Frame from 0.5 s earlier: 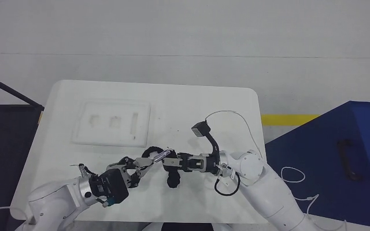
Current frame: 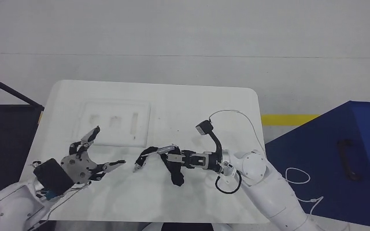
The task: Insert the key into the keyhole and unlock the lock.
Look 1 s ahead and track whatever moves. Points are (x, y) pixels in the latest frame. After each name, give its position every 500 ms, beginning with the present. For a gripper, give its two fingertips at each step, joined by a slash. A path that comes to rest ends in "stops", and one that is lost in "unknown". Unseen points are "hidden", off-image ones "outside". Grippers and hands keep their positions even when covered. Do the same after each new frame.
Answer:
small silver key: (155, 153) (156, 152) (163, 153)
robot's left gripper: (97, 126)/(126, 164) (45, 113)/(83, 144) (45, 113)/(83, 144)
robot's right gripper: (166, 158)/(166, 157) (167, 157)/(167, 157) (171, 153)/(174, 155)

